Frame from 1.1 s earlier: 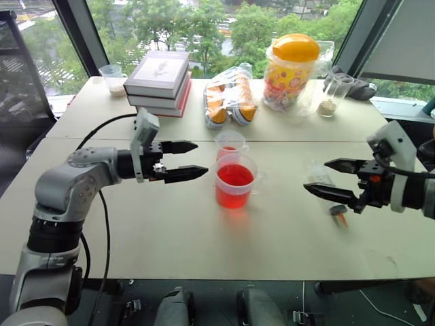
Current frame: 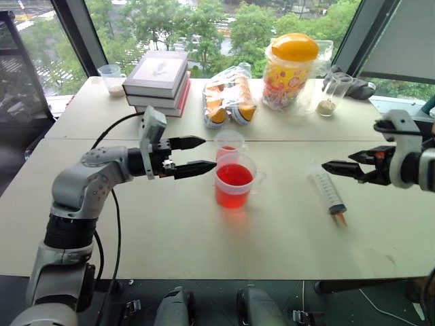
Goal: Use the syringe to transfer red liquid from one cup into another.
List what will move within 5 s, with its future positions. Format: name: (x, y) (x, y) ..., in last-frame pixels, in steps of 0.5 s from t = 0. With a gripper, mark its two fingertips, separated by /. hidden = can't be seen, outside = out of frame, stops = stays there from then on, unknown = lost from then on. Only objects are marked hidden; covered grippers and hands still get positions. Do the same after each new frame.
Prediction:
clear syringe with orange tip: (328, 192) (328, 192) (330, 191) (307, 138) (267, 83) (243, 148) (238, 157) (239, 154) (240, 152) (240, 148) (240, 140)
left gripper: (217, 164)/(206, 141) (223, 163)/(211, 139) (221, 166)/(209, 142) (219, 160)/(207, 135) (219, 146)/(208, 121) (228, 131)/(217, 105) (242, 130)/(233, 105) (245, 124)/(239, 106) (248, 118)/(244, 108) (248, 115)/(245, 107) (241, 117)/(235, 101)
right gripper: (322, 166)/(348, 156) (312, 173)/(325, 170) (310, 182)/(322, 175) (289, 127)/(303, 120) (254, 70)/(272, 65) (231, 140)/(248, 132) (225, 152)/(241, 144) (226, 151)/(242, 142) (227, 149)/(244, 140) (227, 147)/(245, 138) (226, 140)/(244, 131)

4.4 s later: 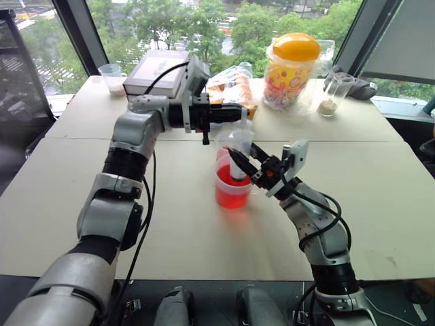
clear syringe with orange tip: (241, 149) (240, 142) (239, 134) (243, 115) (242, 89) (238, 103) (238, 107) (237, 107) (236, 108) (232, 112) (230, 109)
left gripper: (249, 114)/(247, 109) (242, 117)/(237, 102) (235, 119)/(227, 96) (212, 130)/(201, 107) (205, 118)/(191, 96) (244, 80)/(228, 57) (260, 88)/(247, 67) (251, 76)/(248, 73) (249, 75)/(247, 73) (244, 84)/(241, 80) (235, 90)/(224, 77)
right gripper: (228, 148)/(245, 139) (226, 141)/(244, 132) (225, 134)/(243, 126) (228, 115)/(247, 107) (230, 85)/(245, 80) (226, 101)/(242, 95) (224, 106)/(241, 99) (225, 108)/(241, 101) (224, 105)/(240, 98) (221, 105)/(237, 98) (220, 101)/(237, 93)

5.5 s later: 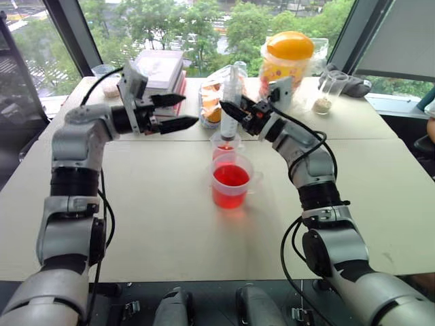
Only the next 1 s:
clear syringe with orange tip: (230, 109) (301, 97) (319, 178)
left gripper: (199, 120)/(186, 97) (211, 147)/(201, 123) (215, 153)/(204, 129)
right gripper: (219, 101)/(236, 93) (290, 89)/(299, 86) (303, 167)/(315, 160)

